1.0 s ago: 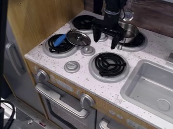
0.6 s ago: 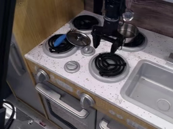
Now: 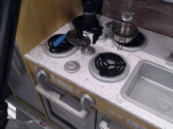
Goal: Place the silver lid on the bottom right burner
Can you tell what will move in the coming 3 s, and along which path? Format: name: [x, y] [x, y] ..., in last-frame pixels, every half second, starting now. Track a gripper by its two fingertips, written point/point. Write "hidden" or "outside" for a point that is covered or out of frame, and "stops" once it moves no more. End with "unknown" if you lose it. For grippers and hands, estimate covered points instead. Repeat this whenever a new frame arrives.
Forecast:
silver lid: [78, 39] [78, 39] [79, 39] [79, 39] [79, 39] [93, 37] [111, 62]
black robot gripper: [79, 38]/[94, 44] [74, 34]/[87, 38] [75, 35]/[85, 38] [77, 37]/[84, 38] [78, 37]/[82, 39] [91, 34]/[96, 36] [109, 57]/[114, 60]

